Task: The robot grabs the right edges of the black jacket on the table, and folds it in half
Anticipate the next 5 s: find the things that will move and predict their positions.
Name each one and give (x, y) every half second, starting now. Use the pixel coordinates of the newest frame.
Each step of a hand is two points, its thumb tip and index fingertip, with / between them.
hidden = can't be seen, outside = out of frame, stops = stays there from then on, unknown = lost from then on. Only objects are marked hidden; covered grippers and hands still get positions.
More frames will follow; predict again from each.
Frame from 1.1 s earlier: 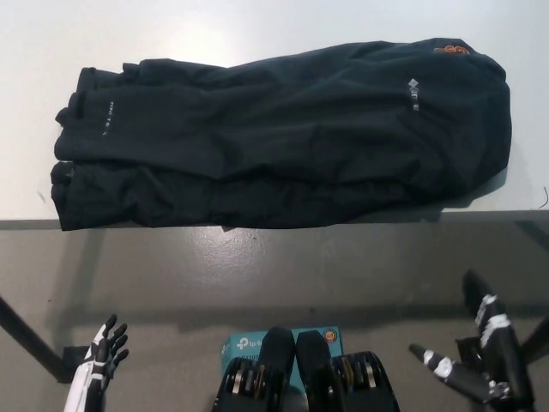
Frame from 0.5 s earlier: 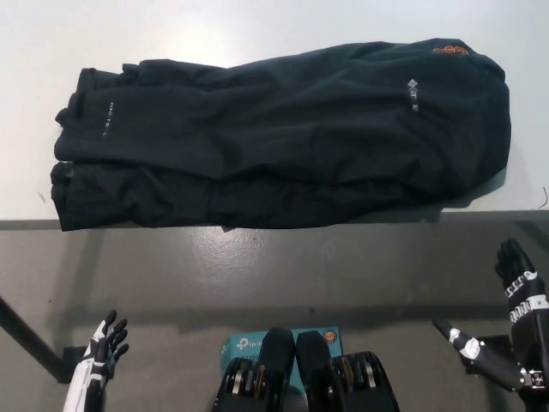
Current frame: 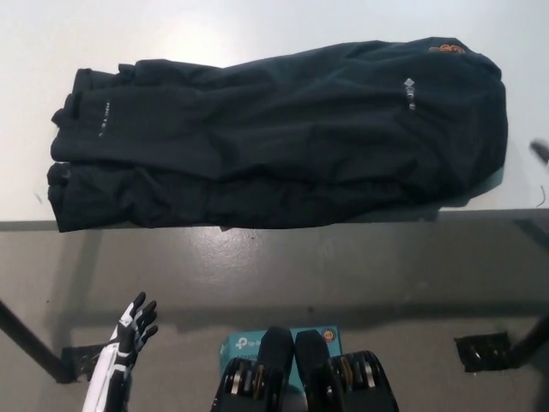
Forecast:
black jacket: (287, 137) (287, 137) (287, 137) (287, 137) (287, 137) (287, 137) (284, 137) (280, 138) (276, 139) (276, 140) (302, 137)
left robot hand: (120, 324)/(143, 294) (124, 311)/(148, 280) (124, 311)/(148, 280) (124, 311)/(148, 280) (124, 311)/(148, 280) (123, 311)/(148, 280) (122, 309)/(147, 278) (121, 306)/(146, 275) (119, 301)/(145, 271) stops
right robot hand: (533, 144)/(547, 90) outside outside (540, 102)/(547, 86) (518, 121)/(537, 107) (500, 130)/(527, 117) (487, 132)/(511, 117) (470, 133)/(488, 120) (465, 118)/(472, 121) (467, 114)/(472, 119) (508, 82)/(512, 89)

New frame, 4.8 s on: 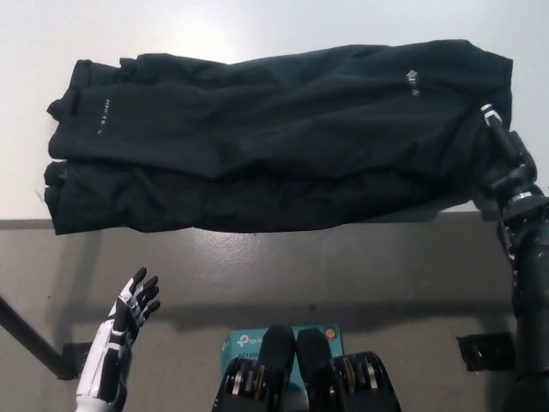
black jacket: (284, 138) (330, 135) (322, 126) (270, 130) (231, 131) (219, 136) (220, 141) stops
left robot hand: (118, 300)/(144, 269) (117, 298)/(142, 268) (117, 294)/(142, 264) (117, 291)/(142, 260) (117, 289)/(142, 259) (119, 286)/(145, 256) (120, 283)/(146, 253) (121, 282)/(146, 253) (120, 282)/(146, 253) (120, 282)/(145, 254) (120, 292)/(146, 263)
right robot hand: (482, 102)/(487, 108) (547, 51)/(547, 60) (520, 0)/(528, 10) outside (139, 36)/(130, 10) (132, 102)/(121, 61) (131, 129)/(119, 56) outside outside (461, 146)/(481, 8) (450, 235)/(478, 116)

